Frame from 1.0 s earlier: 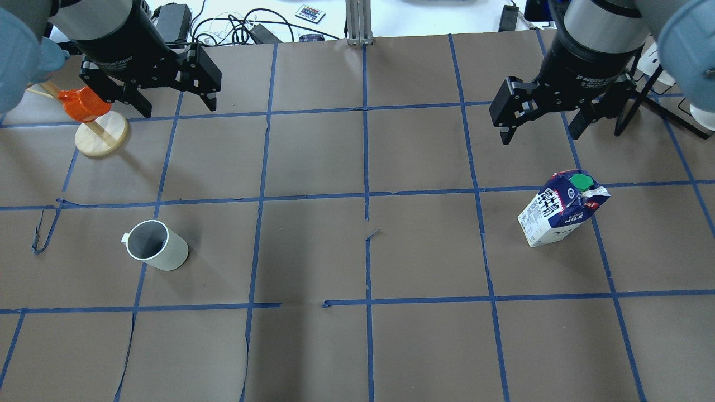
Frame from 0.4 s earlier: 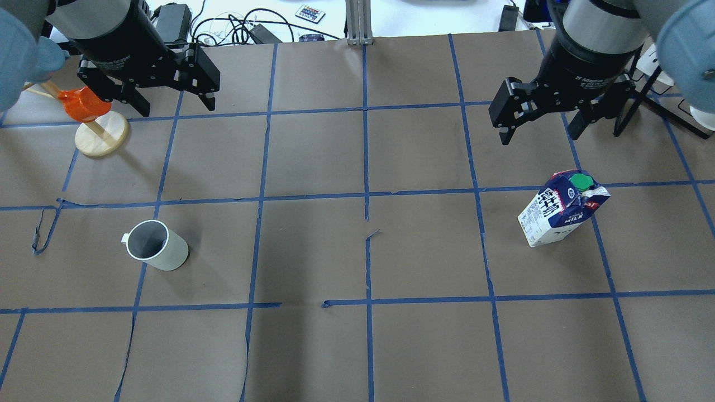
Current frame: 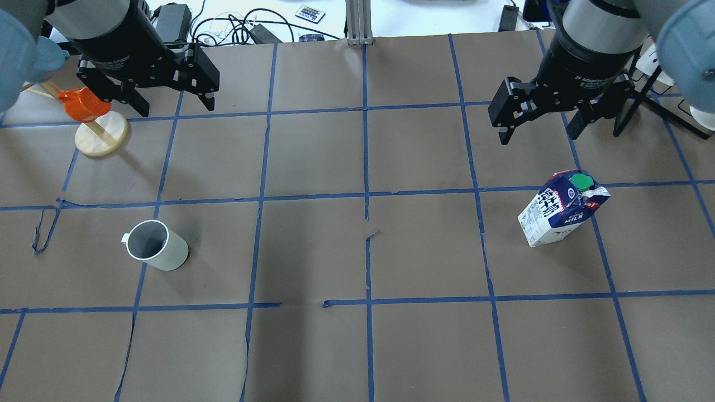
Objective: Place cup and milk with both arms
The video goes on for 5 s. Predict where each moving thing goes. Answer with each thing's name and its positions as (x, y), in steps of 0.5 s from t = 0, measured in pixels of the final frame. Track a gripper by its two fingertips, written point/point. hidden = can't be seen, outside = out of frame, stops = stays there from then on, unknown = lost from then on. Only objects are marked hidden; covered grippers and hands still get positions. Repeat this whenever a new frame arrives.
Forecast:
white mug: (156, 245) (156, 245) (156, 245) (156, 245) (156, 245) (156, 245) (156, 245) (156, 245) (193, 228) (235, 208) (287, 193)
robot's left gripper: (151, 112)/(210, 106) (152, 117)/(212, 110) (152, 120)/(211, 113) (148, 120)/(208, 114) (138, 133)/(197, 131) (139, 199)/(188, 198) (155, 235)/(197, 237) (165, 240)/(186, 242) (181, 230)/(183, 230) (249, 200)/(251, 200) (319, 167)/(321, 166)
robot's right gripper: (507, 141)/(570, 137) (507, 142)/(570, 138) (506, 143)/(569, 139) (510, 147)/(572, 144) (520, 152)/(580, 147) (560, 146)/(615, 138) (558, 167)/(607, 158) (559, 183)/(606, 176) (563, 199)/(610, 193) (564, 200)/(604, 195) (570, 198)/(593, 196)

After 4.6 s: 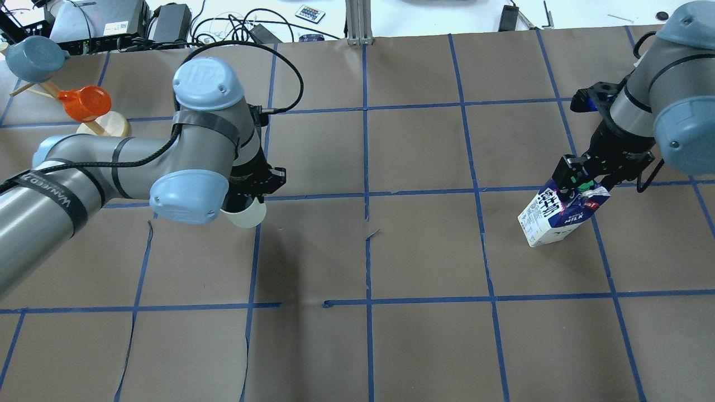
white mug: (241, 205) (295, 191) (348, 177) (363, 184) stops
blue and white milk carton: (562, 209) (559, 198) (557, 187) (525, 173) (490, 163) (458, 159) (428, 163) (411, 166) stops
robot's left gripper: (259, 198)/(261, 197) (329, 160)/(331, 160) (378, 155)/(380, 154) (381, 176)/(383, 176) (360, 160)/(382, 153) (269, 116)/(316, 103) (182, 149)/(238, 141) (146, 145)/(206, 140) (158, 104)/(217, 96) stops
robot's right gripper: (564, 199)/(603, 195) (571, 197)/(591, 195) (569, 181)/(587, 179) (533, 161)/(552, 161) (490, 145)/(508, 146) (461, 143)/(478, 145) (426, 150)/(443, 153) (408, 152)/(425, 156) (403, 155)/(420, 158) (395, 151)/(437, 156) (425, 139)/(474, 142)

